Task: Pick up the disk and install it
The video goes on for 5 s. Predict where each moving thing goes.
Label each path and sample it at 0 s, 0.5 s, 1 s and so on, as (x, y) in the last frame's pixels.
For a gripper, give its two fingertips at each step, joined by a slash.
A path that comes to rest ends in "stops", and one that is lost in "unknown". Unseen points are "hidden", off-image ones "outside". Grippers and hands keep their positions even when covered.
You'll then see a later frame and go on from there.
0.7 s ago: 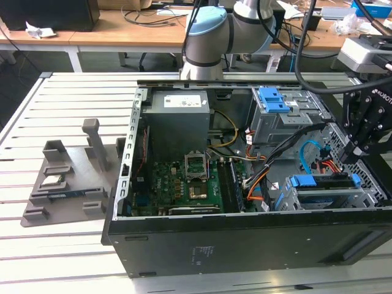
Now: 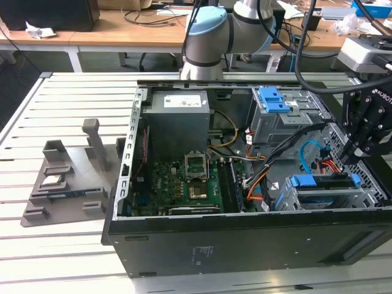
blue SATA cable: (312, 154) (312, 154) (312, 154) (312, 154) (312, 154) (312, 154) (312, 155) (312, 155) (314, 158) (315, 161) (317, 163)
gripper: (349, 158)/(351, 161) (346, 153)/(355, 165) (343, 147)/(352, 158) (330, 144)/(338, 155) (324, 146)/(333, 157) (324, 146)/(333, 158) (326, 149)/(330, 155) (327, 151)/(329, 153) (330, 157)/(333, 160) (332, 166)/(334, 169) (333, 169)/(335, 172)

